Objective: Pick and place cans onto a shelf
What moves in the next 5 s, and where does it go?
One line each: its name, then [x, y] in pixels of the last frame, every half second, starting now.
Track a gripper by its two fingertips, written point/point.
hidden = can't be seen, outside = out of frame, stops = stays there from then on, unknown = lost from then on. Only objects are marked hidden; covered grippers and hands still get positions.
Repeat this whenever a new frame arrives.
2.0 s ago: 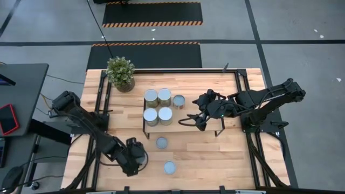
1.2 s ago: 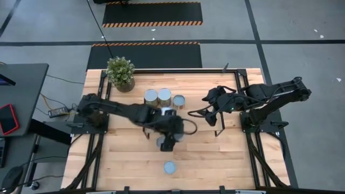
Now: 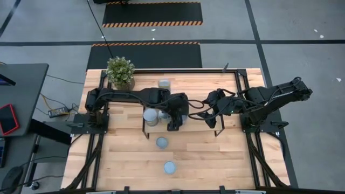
tall can with blue label: [164, 86] [168, 78] [174, 82] [180, 81] [183, 80] [184, 80] [185, 80] [182, 80] [180, 79] [181, 78] [178, 73]
robot's left gripper: [183, 111]/[182, 123] [185, 109]/[185, 123] [188, 106]/[188, 120] [183, 97]/[184, 111] [174, 94]/[176, 106] [161, 91]/[164, 100] [144, 82]/[148, 89] [140, 80]/[144, 86] [140, 79]/[144, 85] stops
robot's right gripper: [197, 114]/[202, 103] [196, 114]/[202, 102] [196, 114]/[202, 102] [200, 109]/[206, 98] [200, 97]/[205, 87] [190, 82]/[196, 74] [179, 71]/[187, 65] [179, 79]/[187, 72] [177, 84]/[185, 77] [180, 87]/[186, 80] [181, 80]/[186, 73]

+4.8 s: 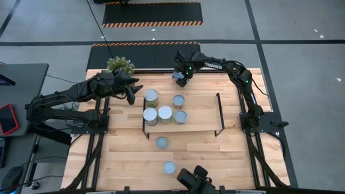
tall can with blue label: [181, 77] [174, 66] [175, 70] [176, 74] [177, 75] [175, 75] [173, 78] [172, 81] [170, 83] stops
robot's left gripper: [140, 79]/[144, 85] [140, 75]/[144, 80] [149, 66]/[153, 71] [156, 67]/[159, 72] [157, 64]/[160, 69] [166, 65]/[169, 69] [165, 67]/[167, 72] [164, 68]/[166, 73] [159, 66]/[160, 71] [160, 71]/[162, 77] [159, 75]/[160, 80]
robot's right gripper: [181, 85]/[186, 78] [176, 75]/[180, 66] [170, 87]/[173, 76] [172, 86]/[175, 75] [184, 84]/[185, 72] [181, 82]/[180, 69] [180, 84]/[180, 71] [179, 89]/[179, 75] [176, 88]/[177, 76] [174, 88]/[175, 76] [171, 88]/[173, 76]

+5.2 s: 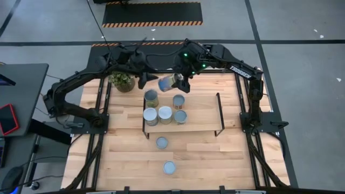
tall can with blue label: [168, 82] [171, 80] [170, 85] [169, 90] [169, 93] [169, 95] [173, 96] [179, 96] [180, 95] [186, 91] [201, 91]
short can with orange label: [178, 102] [178, 102] [178, 102] [180, 103] [182, 104] [185, 105] [187, 107] [189, 108] stops
robot's left gripper: [158, 72]/[159, 78] [150, 64]/[152, 69] [150, 64]/[152, 69] [150, 64]/[152, 69] [151, 70]/[153, 75] [151, 71]/[153, 76] [155, 76]/[157, 81] [155, 76]/[157, 82] [154, 77]/[156, 83] [152, 78]/[153, 84] [151, 76]/[153, 82]
robot's right gripper: [172, 87]/[173, 76] [174, 85]/[177, 75] [172, 90]/[176, 81] [170, 95]/[175, 86] [170, 98]/[174, 89] [171, 100]/[175, 91] [175, 100]/[179, 91] [180, 100]/[184, 91] [181, 98]/[185, 90] [185, 92]/[189, 83] [205, 93]/[210, 85]

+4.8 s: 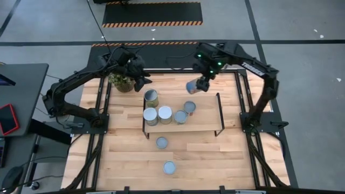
tall can with blue label: [196, 86] [209, 99] [207, 100] [206, 100] [208, 101] [209, 102] [210, 102] [210, 102] [205, 100] [198, 97] [194, 96]
robot's right gripper: [197, 90]/[201, 81] [209, 101]/[214, 94] [207, 106]/[212, 98] [206, 102]/[210, 94] [206, 105]/[210, 95] [202, 104]/[206, 94] [204, 94]/[209, 83] [221, 100]/[225, 89] [213, 104]/[218, 94] [200, 102]/[205, 92] [207, 92]/[213, 83]

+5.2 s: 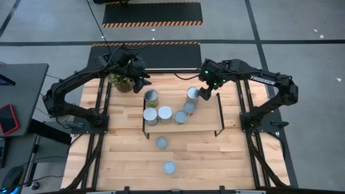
tall can with blue label: [193, 96] [186, 96] [179, 97] [173, 100] [172, 101] [172, 101] [170, 103] [166, 102] stops
short can with orange label: [189, 109] [189, 109] [189, 109] [189, 109] [189, 109] [189, 109] [189, 109] [189, 110] [189, 110] [188, 110] [183, 107]
robot's right gripper: [200, 94]/[207, 85] [187, 99]/[192, 90] [183, 86]/[189, 77] [174, 91]/[177, 82] [181, 86]/[184, 75] [179, 93]/[181, 82] [175, 92]/[177, 81] [177, 100]/[177, 89] [180, 98]/[182, 87] [199, 108]/[201, 97] [184, 106]/[186, 94]

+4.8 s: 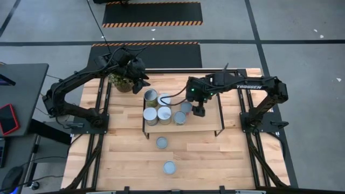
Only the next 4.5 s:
short can with orange label: [186, 109] [177, 104] stops
robot's left gripper: [149, 79]/[151, 85] [148, 80]/[150, 86] [148, 80]/[150, 86] [147, 79]/[148, 85] [139, 92]/[139, 99] [132, 114]/[130, 122] [131, 125]/[129, 133] stops
robot's right gripper: [192, 110]/[194, 99] [194, 109]/[196, 97] [187, 117]/[188, 105] [189, 115]/[192, 103] [188, 137]/[189, 124] [176, 156]/[178, 142] [168, 170]/[170, 155] [167, 177]/[165, 162] [170, 176]/[167, 161] [169, 173]/[168, 159]

